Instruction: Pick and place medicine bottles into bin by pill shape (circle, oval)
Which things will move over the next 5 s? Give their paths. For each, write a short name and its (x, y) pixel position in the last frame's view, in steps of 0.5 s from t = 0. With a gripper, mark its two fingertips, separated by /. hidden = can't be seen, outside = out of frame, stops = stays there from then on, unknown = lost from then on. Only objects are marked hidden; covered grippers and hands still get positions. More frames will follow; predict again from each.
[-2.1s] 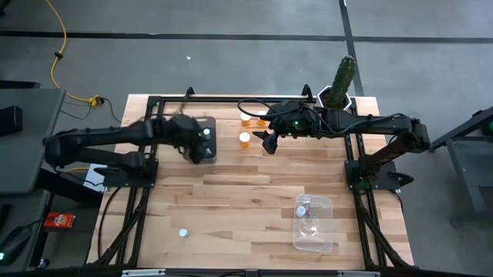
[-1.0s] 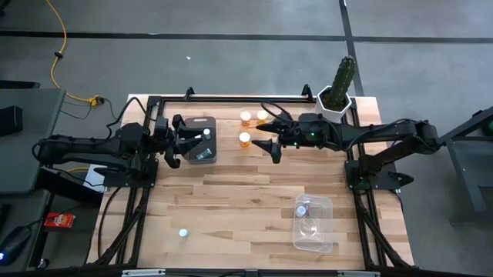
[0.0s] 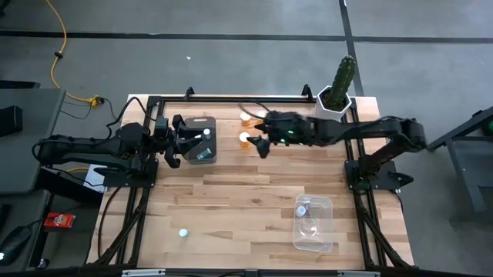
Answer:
orange pill bottle with white cap: (244, 139) hidden hidden hidden hidden hidden hidden (266, 143) (263, 146) (276, 178) (309, 227)
robot's right gripper: (247, 139)/(254, 129) (238, 134)/(249, 126) (238, 140)/(249, 133) (238, 141)/(249, 133) (238, 143)/(248, 136) (241, 143)/(248, 137) (254, 149)/(259, 141) (265, 144)/(269, 137) (264, 146)/(266, 138) (276, 185)/(278, 177) (311, 232)/(315, 225)

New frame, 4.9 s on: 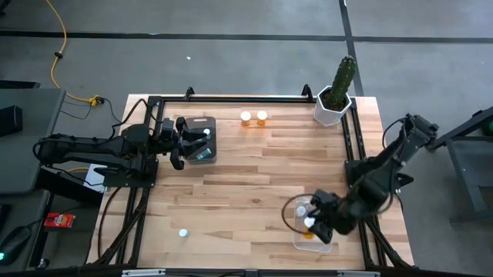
robot's right gripper: (309, 228)/(313, 221) (308, 227)/(313, 219) (302, 228)/(308, 219) (302, 227)/(308, 219) (302, 227)/(308, 219) (302, 227)/(308, 218) (303, 227)/(308, 218) (304, 229)/(310, 220) (302, 229)/(309, 218) (307, 219)/(314, 207) (304, 211)/(311, 200)

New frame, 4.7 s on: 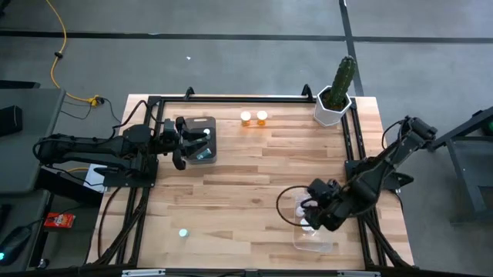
small white medicine bottle: (300, 211) (300, 211) hidden hidden hidden hidden (279, 175) (247, 154) (239, 151) (240, 154) (240, 156)
robot's left gripper: (207, 135)/(207, 142) (207, 135)/(207, 142) (207, 134)/(207, 141) (207, 135)/(207, 142) (207, 135)/(208, 142) (207, 135)/(208, 142) (207, 136)/(208, 143) (217, 147)/(216, 154) (224, 150)/(224, 158) (233, 150)/(234, 161) (236, 151)/(235, 166)
robot's right gripper: (304, 211)/(312, 201) (302, 211)/(309, 199) (299, 218)/(303, 205) (299, 217)/(303, 204) (297, 216)/(300, 206) (305, 214)/(306, 209) (280, 175)/(282, 170) (242, 157)/(243, 152) (238, 155)/(239, 149) (238, 158)/(239, 152) (235, 160)/(236, 155)

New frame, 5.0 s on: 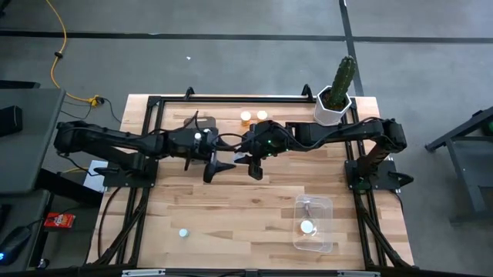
small white medicine bottle: (240, 156) (236, 157) (229, 155) (213, 148) (199, 143) hidden hidden hidden (201, 148) stops
robot's left gripper: (236, 151)/(235, 166) (236, 156)/(235, 166) (236, 158)/(235, 164) (208, 139)/(210, 145) (198, 145)/(201, 150) (198, 146)/(202, 150) (201, 142)/(207, 150) (206, 106)/(209, 116) (200, 104)/(202, 114) stops
robot's right gripper: (235, 160)/(236, 155) (234, 160)/(234, 154) (232, 159)/(233, 152) (242, 134)/(248, 119) (248, 133)/(255, 119) (249, 134)/(256, 120) (249, 134)/(256, 120) (257, 105)/(269, 99) (256, 115)/(268, 111) (255, 118)/(267, 114) (256, 119)/(266, 116)

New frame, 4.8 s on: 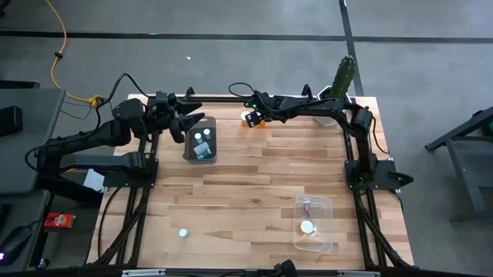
orange pill bottle with white cap: (262, 118) hidden hidden hidden (271, 155) (283, 178) (303, 205) hidden hidden (316, 231) (318, 231)
robot's left gripper: (202, 105)/(204, 114) (202, 105)/(204, 114) (202, 105)/(204, 114) (203, 109)/(205, 118) (210, 124)/(211, 135) (220, 136)/(220, 147) (225, 136)/(227, 147) (225, 132)/(227, 143) (225, 132)/(227, 143) (225, 133)/(227, 144) (220, 133)/(220, 144)
robot's right gripper: (255, 117)/(266, 113) (257, 119)/(265, 116) (258, 117)/(265, 113) (262, 136)/(268, 128) (266, 158)/(270, 149) (277, 179)/(280, 170) (312, 221)/(317, 211) (311, 223)/(318, 215) (309, 223)/(317, 213) (302, 196)/(311, 185) (259, 161)/(264, 150)

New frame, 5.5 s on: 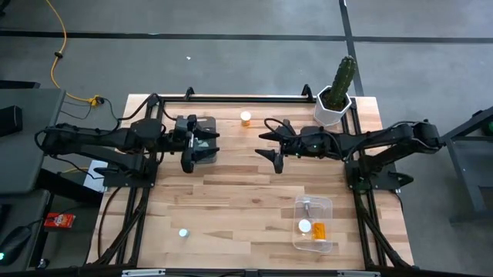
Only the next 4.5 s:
slim white and green vial: (183, 233) (183, 233) (183, 233) hidden hidden hidden hidden (209, 167) (230, 147) (233, 148)
robot's left gripper: (220, 135)/(219, 148) (219, 140)/(219, 152) (201, 194)/(197, 208) (185, 228)/(181, 242) (186, 225)/(184, 239) (184, 226)/(183, 236) (182, 224)/(181, 230) (207, 158)/(208, 164) (227, 144)/(228, 150) (229, 145)/(229, 151)

